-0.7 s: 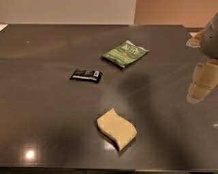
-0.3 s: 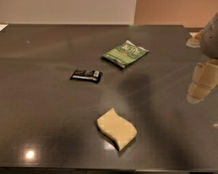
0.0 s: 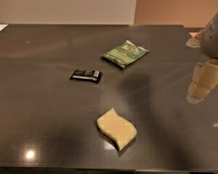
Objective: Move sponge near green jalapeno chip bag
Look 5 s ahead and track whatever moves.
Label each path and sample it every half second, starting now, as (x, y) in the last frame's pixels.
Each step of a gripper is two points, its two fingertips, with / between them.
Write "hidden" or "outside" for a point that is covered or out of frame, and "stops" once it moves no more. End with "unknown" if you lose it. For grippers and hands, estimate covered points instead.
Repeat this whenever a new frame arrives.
yellow wavy sponge: (117, 129) (117, 129) (117, 129) (117, 129) (117, 129) (117, 129) (117, 129) (116, 129) (116, 129) (119, 115) (122, 95)
robot gripper: (188, 44)/(191, 101) (166, 59)/(177, 121) (148, 71)/(162, 136) (135, 79)/(149, 146) (127, 86)/(142, 152) (120, 93)/(134, 159) (118, 100)/(130, 157) (117, 107)/(126, 152) (117, 115)/(123, 146) (121, 104)/(125, 131) (124, 85)/(126, 109)

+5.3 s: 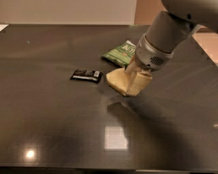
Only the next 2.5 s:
yellow wavy sponge: (124, 81) (127, 68) (132, 64) (136, 62) (139, 59) (141, 63)
robot gripper: (126, 72)/(126, 94) (129, 60)/(129, 80) (134, 57)/(134, 74) (139, 56)/(138, 71) (142, 54)/(141, 68) (144, 47)/(141, 73)

